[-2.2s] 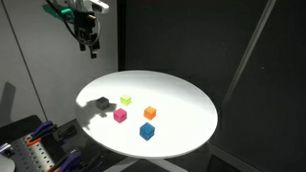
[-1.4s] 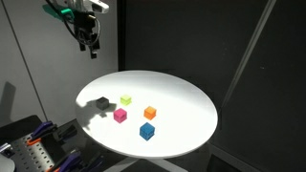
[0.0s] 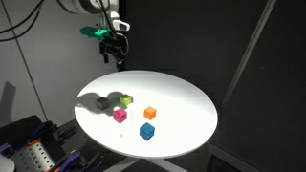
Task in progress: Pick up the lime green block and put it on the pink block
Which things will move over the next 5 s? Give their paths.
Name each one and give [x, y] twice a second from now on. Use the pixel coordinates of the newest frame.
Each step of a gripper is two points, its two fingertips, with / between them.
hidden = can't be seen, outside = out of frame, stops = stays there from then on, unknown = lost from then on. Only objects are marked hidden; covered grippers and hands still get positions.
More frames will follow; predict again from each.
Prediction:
gripper: [118, 68]/[107, 64] [124, 78]/[113, 73] [130, 84]/[119, 80] [132, 91]/[122, 86] [131, 95]/[122, 90] [131, 96]/[122, 91] [131, 96]/[122, 91] [130, 97]/[121, 92] [129, 101]/[123, 97] [129, 100]/[124, 97] [127, 95]/[121, 92]

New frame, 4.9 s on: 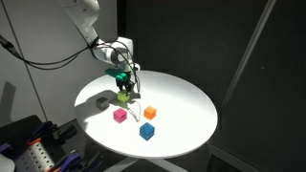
lime green block: [123, 96] [124, 94] [124, 94] [123, 99] [122, 103] [121, 106] stops
gripper: [127, 96]/[122, 94] [126, 93]/[120, 90] [128, 94]/[124, 91] [129, 100]/[124, 97] [126, 106]/[121, 102] [125, 107]/[119, 103] [123, 106]/[117, 103] [126, 107]/[115, 100] [123, 105]/[112, 98] [120, 92]/[110, 86] [118, 84]/[107, 78]

